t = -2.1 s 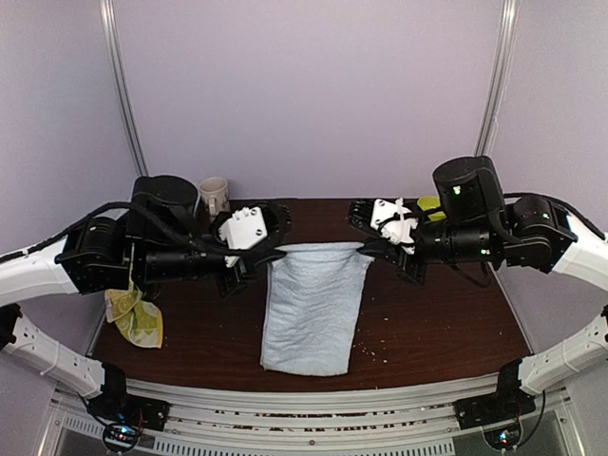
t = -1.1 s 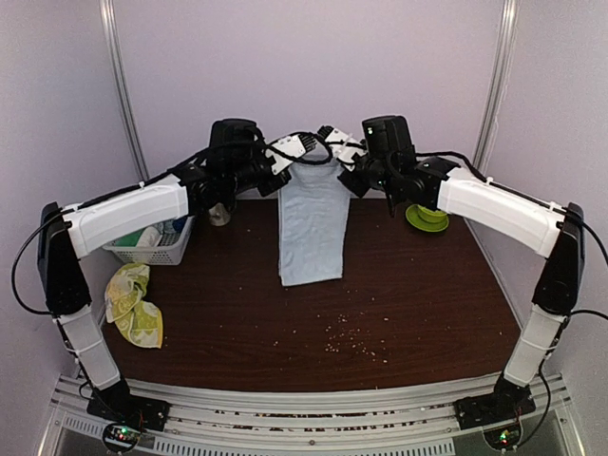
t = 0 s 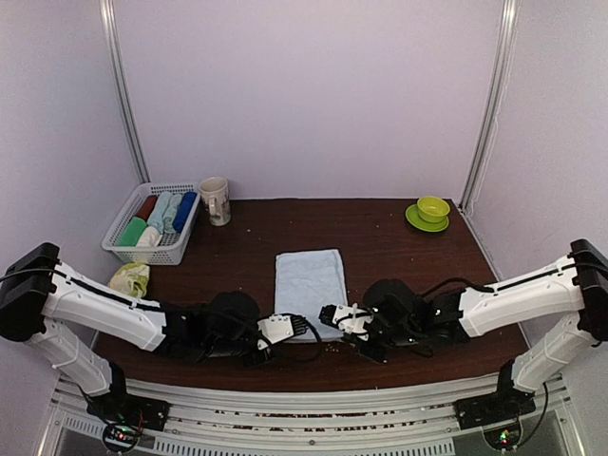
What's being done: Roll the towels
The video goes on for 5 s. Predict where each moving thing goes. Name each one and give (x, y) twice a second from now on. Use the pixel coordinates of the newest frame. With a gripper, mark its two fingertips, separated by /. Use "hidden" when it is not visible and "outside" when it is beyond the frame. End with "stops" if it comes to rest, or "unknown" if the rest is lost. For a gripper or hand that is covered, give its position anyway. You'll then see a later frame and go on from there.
robot's left gripper: (284, 337)/(284, 337) (278, 348)/(279, 353) (271, 343)/(279, 362) (264, 332)/(277, 363) (273, 331)/(284, 358) (280, 341)/(288, 363) (280, 337)/(287, 355) (288, 347)/(291, 356) (287, 345)/(287, 345) (295, 340)/(295, 340) (293, 336)/(293, 337)
robot's right gripper: (344, 337)/(344, 337) (342, 339)/(342, 339) (342, 343)/(342, 343) (340, 338)/(340, 338) (341, 339)/(341, 339) (342, 338)/(342, 338) (343, 337)/(343, 337) (342, 335)/(342, 335) (342, 330)/(342, 330) (343, 328)/(349, 313) (354, 300)/(378, 268)

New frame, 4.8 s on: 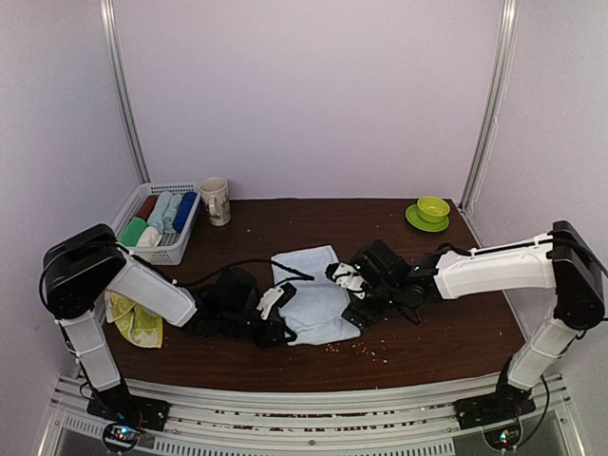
robot's left gripper: (294, 337)/(294, 337) (287, 339)/(287, 339) (281, 336)/(288, 342) (273, 329)/(289, 348) (277, 316)/(287, 348) (297, 326)/(298, 356) (291, 340)/(293, 365) (292, 342)/(295, 359) (291, 338)/(296, 353) (286, 335)/(292, 345) (274, 308)/(285, 319)
robot's right gripper: (347, 315)/(368, 282) (361, 286)/(386, 250) (341, 333)/(346, 294) (335, 332)/(335, 317) (337, 332)/(337, 331) (337, 334)/(337, 334) (337, 326)/(337, 326) (335, 319)/(335, 319) stops

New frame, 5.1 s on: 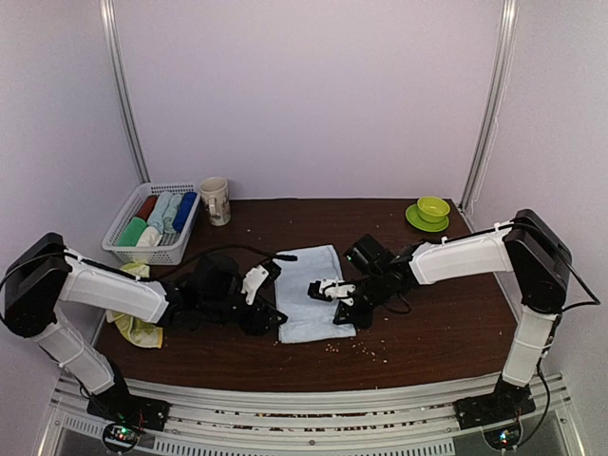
robot's left gripper: (275, 308)/(286, 319) (276, 319)/(288, 329) (277, 318)/(290, 327) (278, 318)/(291, 328) (281, 317)/(293, 327) (279, 317)/(291, 327) (258, 308)/(281, 330) (246, 309)/(264, 341) (267, 331)/(275, 371) (277, 325)/(283, 362) (283, 339)/(285, 361)
robot's right gripper: (335, 321)/(336, 320) (337, 321)/(338, 316) (346, 305)/(356, 282) (356, 335)/(361, 303) (351, 343)/(351, 317) (342, 328)/(341, 315) (330, 325)/(330, 324) (328, 341)/(328, 340) (321, 340)/(321, 339) (327, 345)/(327, 345) (332, 348)/(332, 348)

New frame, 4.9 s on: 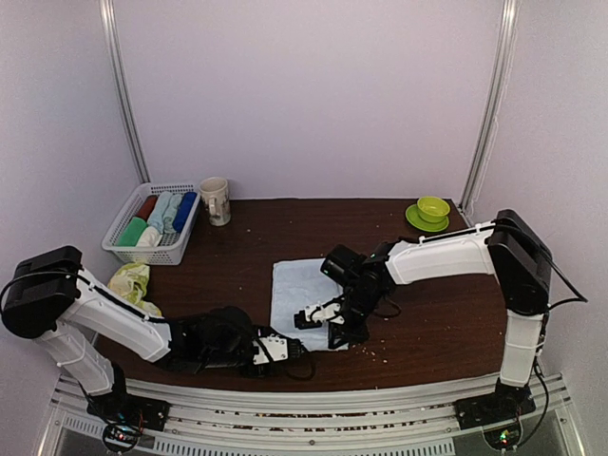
light blue towel: (309, 305) (310, 306) (311, 306) (311, 307) (312, 307) (312, 306) (311, 305) (310, 304) (307, 303) (302, 302) (297, 300)
robot's left gripper: (283, 338)/(286, 360) (285, 354)/(285, 355) (287, 351)/(288, 352) (292, 353)/(292, 355) (291, 352)/(291, 353) (294, 348)/(294, 348) (293, 346)/(293, 347) (293, 346)/(293, 346) (284, 338)/(287, 342) (243, 307)/(263, 327) (234, 308)/(252, 344)
robot's right gripper: (332, 348)/(332, 348) (334, 348)/(334, 347) (340, 345)/(339, 343) (350, 340)/(349, 324) (357, 323)/(360, 295) (351, 353)/(351, 327) (348, 349)/(347, 329) (333, 340)/(332, 328) (323, 333)/(322, 330) (315, 340)/(314, 337) (308, 336)/(308, 334)

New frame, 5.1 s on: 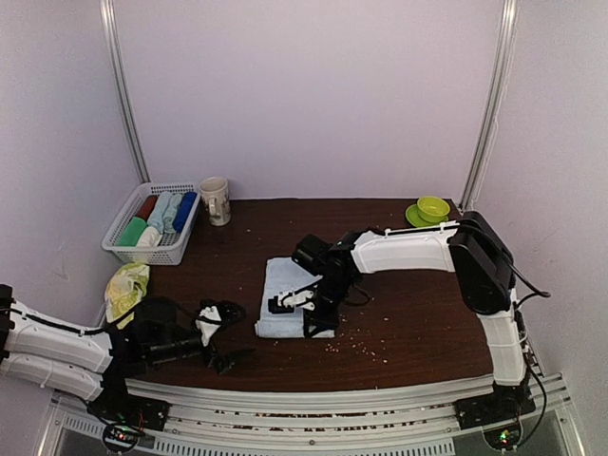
light blue towel: (296, 299) (298, 299) (300, 301) (303, 302) (307, 305) (313, 308) stops
robot's left gripper: (237, 310)/(254, 347) (268, 321)/(276, 354) (283, 321)/(285, 348) (286, 330)/(287, 338) (298, 339)/(298, 341) (304, 346)/(304, 348) (313, 349)/(313, 351) (309, 351)/(309, 353) (311, 353)/(311, 354) (308, 351)/(308, 352) (307, 350)/(306, 354)
robot's right gripper: (308, 336)/(308, 334) (310, 336)/(310, 334) (314, 340)/(314, 339) (315, 342)/(315, 341) (332, 334)/(334, 316) (367, 292)/(388, 256) (361, 313)/(382, 267) (364, 349)/(371, 304) (352, 363)/(348, 330) (340, 350)/(339, 326) (333, 342)/(333, 340)

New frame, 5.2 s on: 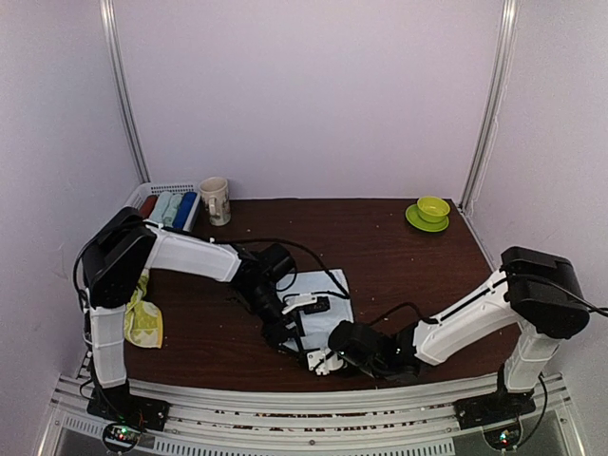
robot's left gripper: (303, 342)/(302, 356) (273, 306)/(285, 336) (248, 293)/(264, 327) (268, 308)/(275, 341) (291, 320)/(291, 346) (298, 329)/(298, 330) (307, 336)/(307, 338) (311, 336)/(312, 338) (307, 332)/(307, 334) stops
robot's right gripper: (331, 343)/(331, 341) (327, 343)/(327, 339) (327, 338)/(326, 335) (323, 338)/(323, 335) (324, 341)/(324, 339) (327, 343)/(327, 338) (357, 321)/(362, 284) (376, 316)/(387, 271) (365, 343)/(366, 301) (347, 349)/(346, 316) (334, 331)/(335, 326)

